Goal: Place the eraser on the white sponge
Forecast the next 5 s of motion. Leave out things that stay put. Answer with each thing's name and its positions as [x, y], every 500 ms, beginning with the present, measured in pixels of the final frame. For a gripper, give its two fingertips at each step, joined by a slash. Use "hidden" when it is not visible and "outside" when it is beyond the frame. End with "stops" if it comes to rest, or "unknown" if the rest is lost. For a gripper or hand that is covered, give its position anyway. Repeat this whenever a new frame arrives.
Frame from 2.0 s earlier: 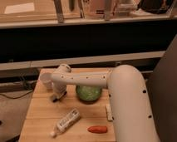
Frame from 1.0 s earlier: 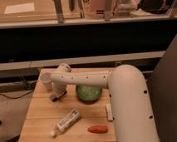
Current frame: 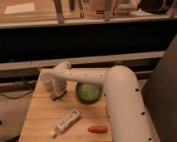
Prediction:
small dark eraser: [54, 97] [52, 92] [52, 92] [52, 92] [51, 92] [51, 92] [51, 92] [55, 94] stops
white plastic cup: [48, 81] [48, 81] [48, 81] [47, 81] [45, 79] [44, 78] stops
robot's right gripper: [64, 100]/[54, 88] [64, 100]/[54, 88] [64, 100]/[54, 88] [63, 98]/[53, 86] [60, 97]/[51, 84] [59, 96]/[51, 86] [56, 92]/[54, 89] [56, 90]/[55, 89] [55, 90]/[55, 90] [52, 91]/[51, 90] [51, 91]/[51, 90]

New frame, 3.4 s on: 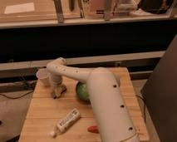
small dark eraser: [55, 94] [55, 94] [56, 94] [56, 94] [57, 94] [57, 94] [58, 94] [58, 94] [59, 94] [59, 94] [63, 94]
robot's right gripper: [56, 90]/[55, 89] [56, 90]/[55, 90] [53, 90]/[52, 90] [51, 91]/[51, 90] [53, 92]/[52, 91] [53, 92]/[52, 91] [57, 92]/[56, 91] [54, 92]/[54, 91] [62, 91]/[61, 91] [60, 91]/[60, 90] [63, 90]/[63, 89]

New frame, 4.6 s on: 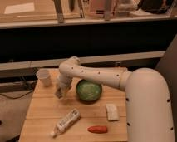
small dark eraser: [59, 94] [63, 95] [68, 96] [72, 96] [76, 97] [80, 98] [85, 99] [89, 100] [93, 101] [98, 102] [102, 103]
robot's right gripper: [61, 91]/[60, 90] [63, 90]/[62, 89] [68, 90]/[67, 89] [71, 90]/[70, 89] [77, 90]/[77, 89] [84, 92]/[84, 91] [89, 94]/[88, 93] [93, 97]/[93, 96] [97, 98]/[96, 97] [99, 99]/[99, 98] [103, 100]/[103, 99]

